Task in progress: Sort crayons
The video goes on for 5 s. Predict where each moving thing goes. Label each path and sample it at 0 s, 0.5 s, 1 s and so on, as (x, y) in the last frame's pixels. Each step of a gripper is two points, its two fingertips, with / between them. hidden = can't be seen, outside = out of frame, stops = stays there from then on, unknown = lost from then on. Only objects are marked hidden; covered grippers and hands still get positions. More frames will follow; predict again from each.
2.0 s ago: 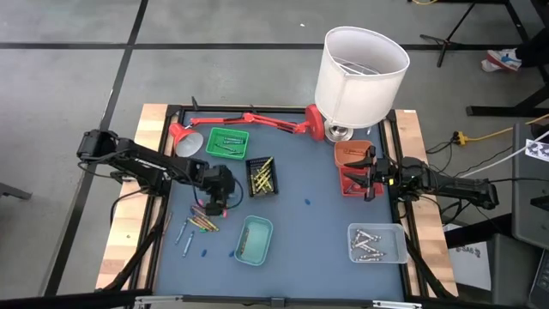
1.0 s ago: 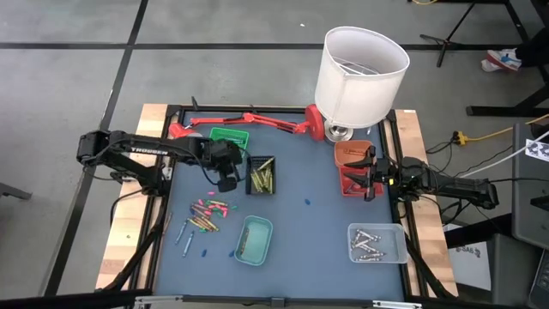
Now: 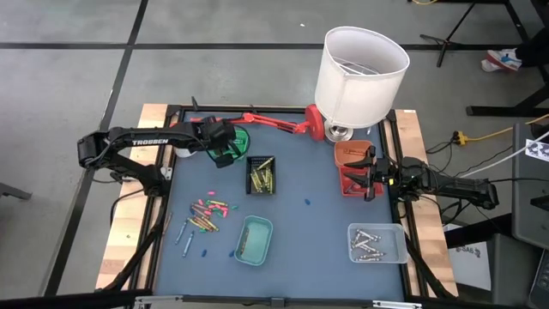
robot's left gripper: (225, 139)/(227, 144) (224, 159)/(226, 164) (202, 194)/(203, 200) (191, 217)/(194, 221) (187, 232)/(192, 236) (188, 241)/(192, 245) (187, 240)/(192, 244) (190, 240)/(194, 243) (192, 240)/(193, 240) (195, 240)/(195, 240) (220, 195)/(221, 195)

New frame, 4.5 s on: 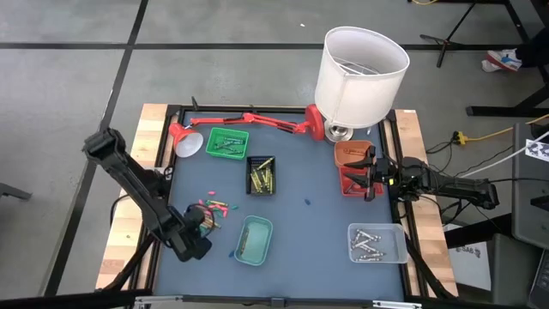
robot's left gripper: (195, 240)/(195, 240) (221, 191)/(222, 191) (226, 143)/(226, 144) (228, 146)/(229, 146) (227, 144)/(229, 149) (233, 166)/(234, 171) (234, 190)/(234, 194) (221, 202)/(221, 206) (224, 202)/(224, 207) (226, 203)/(226, 204) (238, 199)/(238, 200)

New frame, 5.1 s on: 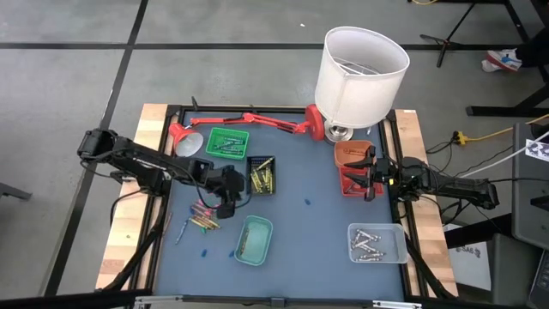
robot's left gripper: (241, 198)/(241, 199) (261, 170)/(262, 171) (264, 166)/(265, 166) (263, 159)/(266, 164) (238, 178)/(239, 182) (187, 204)/(190, 207) (184, 219)/(187, 222) (182, 227)/(185, 231) (182, 227)/(185, 231) (184, 230)/(186, 232) (197, 238)/(197, 238)

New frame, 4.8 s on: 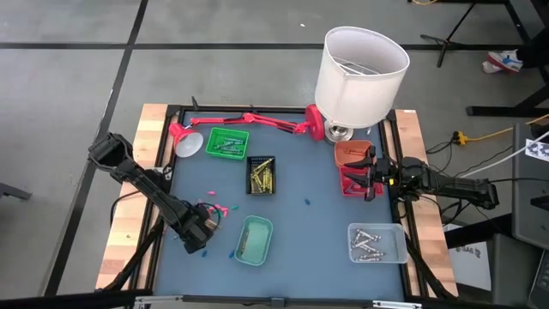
blue crayon: (180, 229) hidden hidden hidden hidden (230, 143) stops
robot's left gripper: (187, 232)/(187, 232) (222, 230)/(222, 230) (242, 174)/(242, 175) (235, 140)/(235, 141) (225, 133)/(227, 137) (201, 155)/(203, 159) (184, 174)/(187, 178) (179, 193)/(183, 197) (172, 207)/(176, 211) (170, 212)/(174, 216) (167, 215)/(171, 218)

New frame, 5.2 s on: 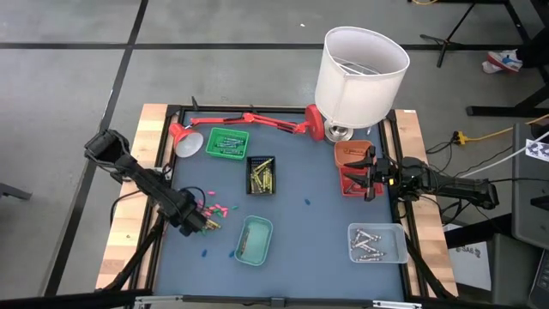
brown crayon: (167, 223) (168, 223) (168, 223) (173, 225) (188, 233) hidden hidden (250, 249) stops
robot's left gripper: (167, 216)/(171, 219) (172, 221)/(176, 224) (175, 223)/(177, 225) (176, 225)/(176, 226) (198, 235)/(199, 236) (244, 227)/(244, 227) (250, 231)/(252, 233) (250, 224)/(253, 230) (235, 220)/(236, 226) (220, 222)/(220, 228) (218, 225)/(218, 231)

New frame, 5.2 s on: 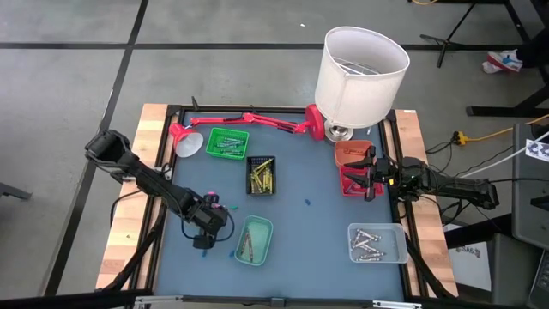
robot's left gripper: (218, 224)/(217, 230) (222, 223)/(221, 229) (222, 225)/(222, 226) (227, 223)/(227, 224) (256, 193)/(256, 194) (262, 161)/(263, 162) (262, 158)/(265, 162) (236, 202)/(237, 206) (203, 227)/(204, 231) (200, 227)/(201, 231) (201, 214)/(202, 218)

